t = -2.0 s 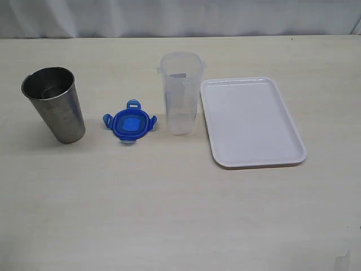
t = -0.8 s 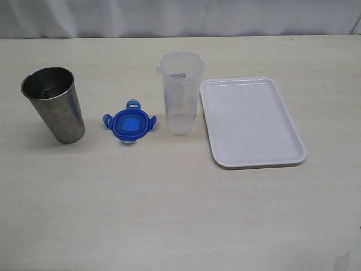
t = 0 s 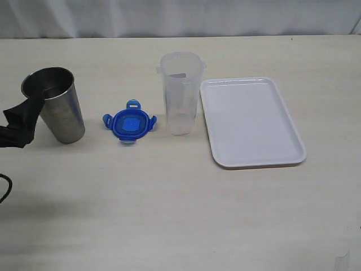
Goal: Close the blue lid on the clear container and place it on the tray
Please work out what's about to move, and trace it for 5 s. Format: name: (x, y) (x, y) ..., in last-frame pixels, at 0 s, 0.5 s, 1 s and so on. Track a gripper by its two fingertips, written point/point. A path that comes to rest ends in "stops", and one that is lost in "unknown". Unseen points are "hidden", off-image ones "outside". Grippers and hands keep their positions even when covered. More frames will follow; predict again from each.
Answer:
robot's left gripper: outside/(39, 96) (25, 95)/(69, 109) (37, 91)/(78, 104) (42, 90)/(81, 102) (42, 90)/(82, 103) (46, 94)/(84, 104) (54, 90)/(90, 103) stops

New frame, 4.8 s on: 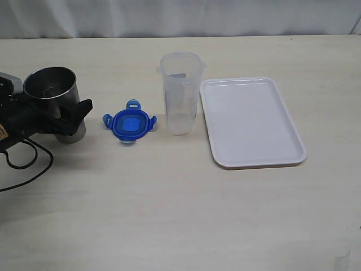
steel cup: (57, 104) (58, 104) (56, 100) (55, 96) (60, 76) (85, 39) (118, 23) (141, 24) (143, 26) (140, 24) (138, 25)
robot's left gripper: (55, 90)/(91, 104) (57, 91)/(88, 102) (58, 91)/(86, 101) (58, 92)/(86, 101) (52, 68)/(81, 77) (91, 25)/(119, 39) (120, 3)/(150, 18) (141, 10)/(172, 25) (141, 9)/(171, 28) (142, 3)/(169, 34) (141, 7)/(166, 40)

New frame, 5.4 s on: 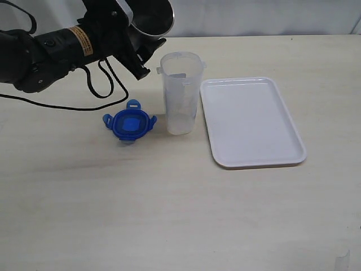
steel cup: (137, 25) (133, 20) (134, 20) (141, 21) (144, 23) (144, 25) (143, 28) (142, 29) (141, 29) stops
robot's left gripper: (140, 5)/(164, 40) (131, 2)/(160, 31) outside/(162, 26) outside/(169, 27) (148, 4)/(174, 36) (149, 3)/(173, 38) (148, 6)/(169, 44) (149, 4)/(167, 45) (148, 2)/(165, 43) (147, 1)/(164, 42) outside/(163, 42)

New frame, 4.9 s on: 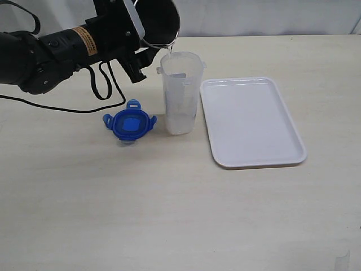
steel cup: (139, 28) (139, 28) (139, 28) (139, 29) (139, 29) (139, 28) (140, 23) (109, 29) (47, 31) (35, 49) (38, 54)
robot's left gripper: outside/(163, 42) outside/(163, 42) outside/(162, 41) outside/(161, 42) outside/(160, 42) outside/(161, 41) (141, 5)/(168, 36) (104, 18)/(136, 28) (42, 22)/(75, 24) (25, 38)/(57, 39) (27, 41)/(58, 42)

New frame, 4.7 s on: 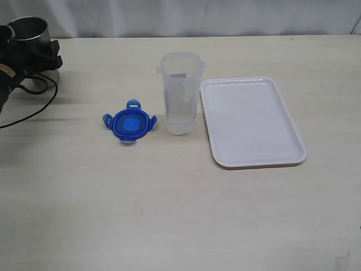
robot's left gripper: (27, 41)/(58, 42) (31, 46)/(62, 48) (29, 46)/(60, 48) (27, 52)/(62, 54) (18, 64)/(55, 66) (8, 73)/(48, 74) outside/(22, 41) (27, 82)/(69, 82) (81, 97)/(119, 108) (96, 113)/(111, 117) (102, 122)/(122, 124)

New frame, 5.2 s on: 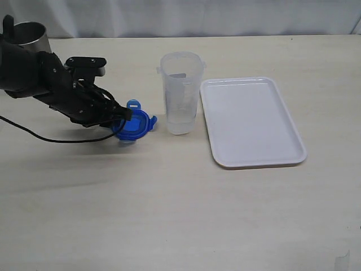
blue lid: (130, 123) (130, 123) (127, 131) (125, 136) (125, 136) (126, 137) (128, 138) (117, 111) (102, 78) (126, 50) (159, 23)
robot's left gripper: (103, 121)/(122, 123) (103, 120)/(115, 121) (104, 120)/(115, 122) (103, 107)/(115, 110) (98, 139)/(110, 141) (98, 145)/(110, 145) (102, 151)/(114, 148) (106, 149)/(110, 148) (90, 75)/(91, 76) (83, 6)/(84, 7) outside

